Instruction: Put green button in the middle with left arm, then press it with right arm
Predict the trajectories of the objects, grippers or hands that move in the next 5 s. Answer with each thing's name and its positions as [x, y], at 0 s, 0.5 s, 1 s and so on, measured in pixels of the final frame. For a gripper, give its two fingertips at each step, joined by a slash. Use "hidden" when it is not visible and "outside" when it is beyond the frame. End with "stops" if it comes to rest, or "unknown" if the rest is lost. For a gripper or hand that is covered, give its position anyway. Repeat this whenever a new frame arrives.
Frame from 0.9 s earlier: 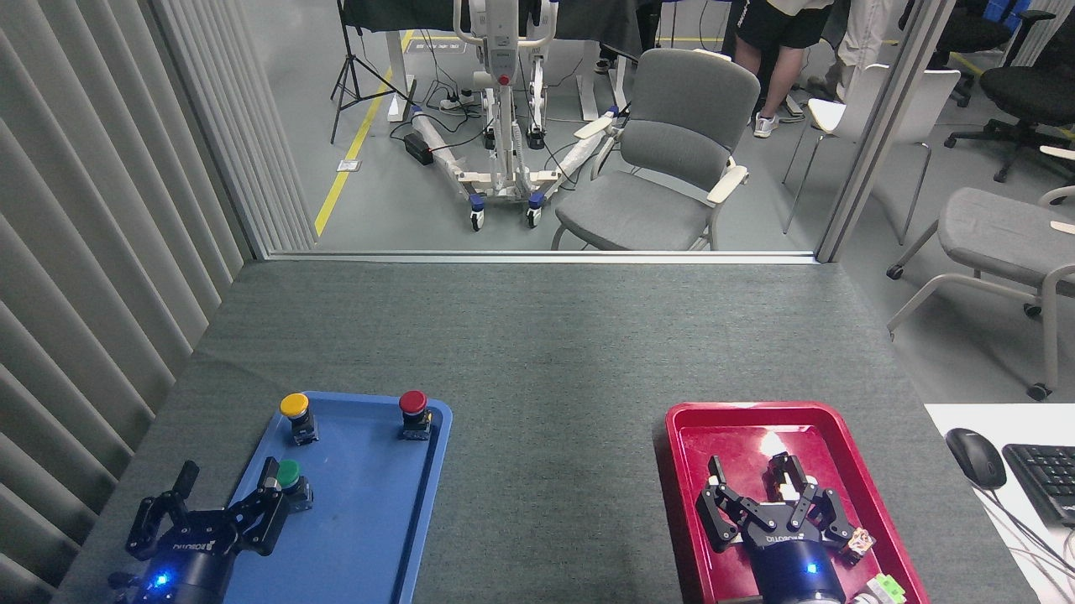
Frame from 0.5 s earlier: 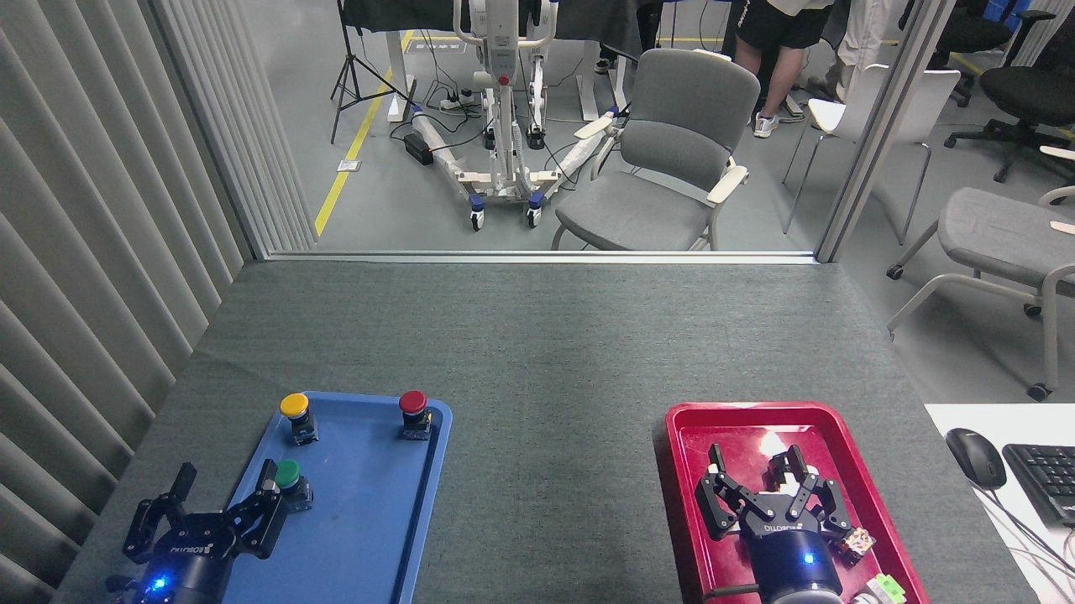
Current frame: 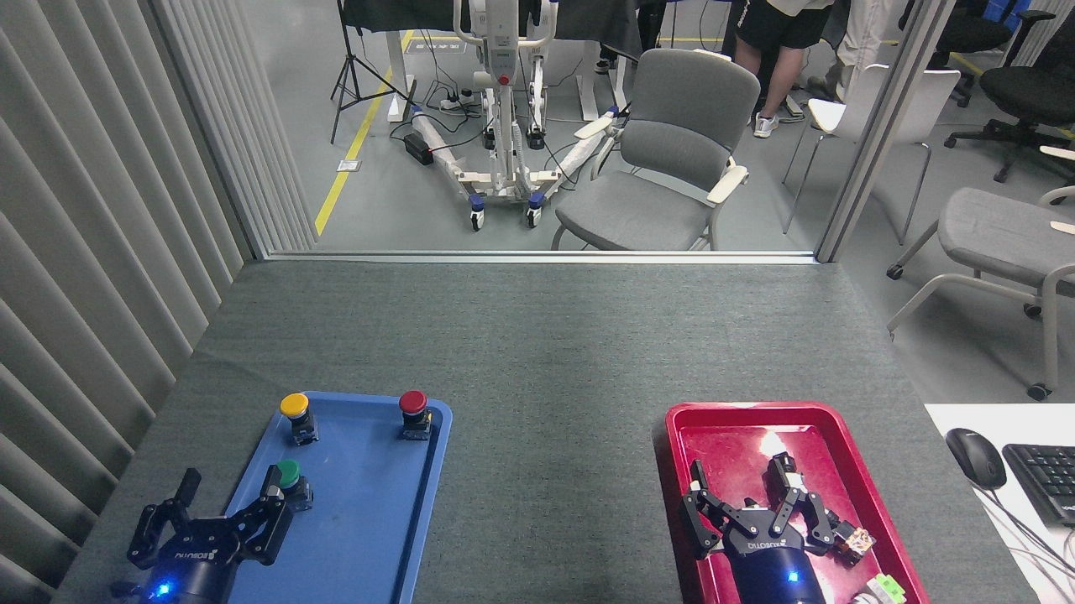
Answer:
green push button: [291, 485] [291, 485] [294, 480] [299, 474] [375, 477] [558, 493] [574, 506] [569, 500] stops
robot's left gripper: [196, 464]/[270, 461] [250, 495]/[322, 489] [272, 484]/[337, 478] [304, 464]/[304, 464] [313, 464]/[313, 464] [581, 486]/[581, 486] [571, 495]/[571, 495] [524, 485]/[579, 522] [280, 470]/[353, 477] [221, 478]/[297, 478] [198, 484]/[273, 479]
robot's right gripper: [769, 461]/[697, 463] [764, 454]/[692, 459] [762, 454]/[690, 461] [755, 460]/[683, 466] [750, 459]/[679, 468] [753, 459]/[682, 470] [753, 460]/[685, 472] [656, 449]/[656, 449] [581, 461]/[581, 461] [569, 478]/[569, 478] [646, 414]/[575, 428]

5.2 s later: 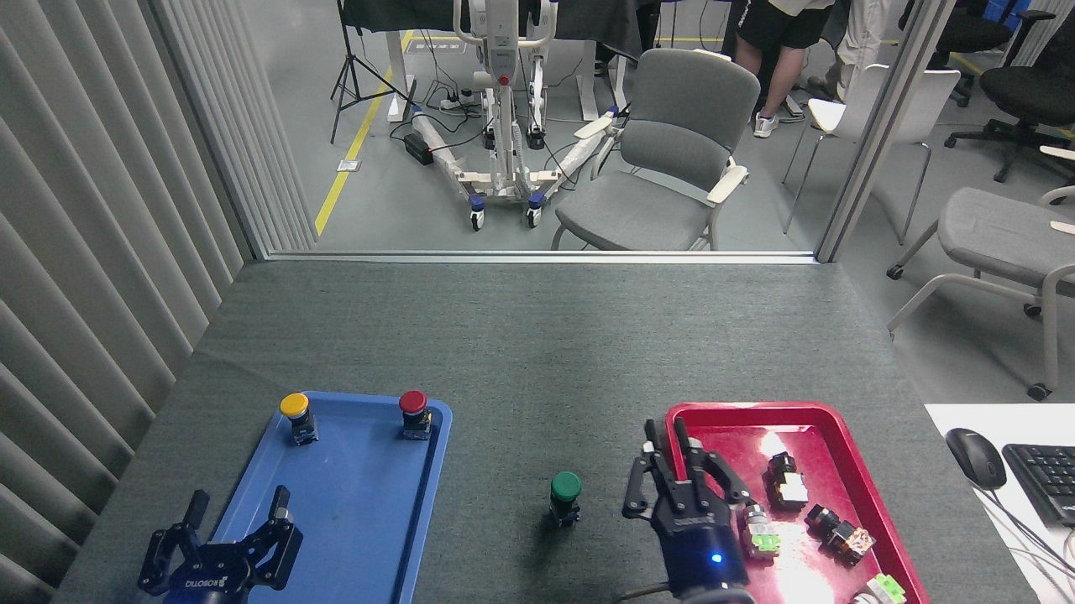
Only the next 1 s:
robot's right gripper: [704, 429]/[631, 436] [789, 474]/[713, 475] [790, 481]/[715, 481]

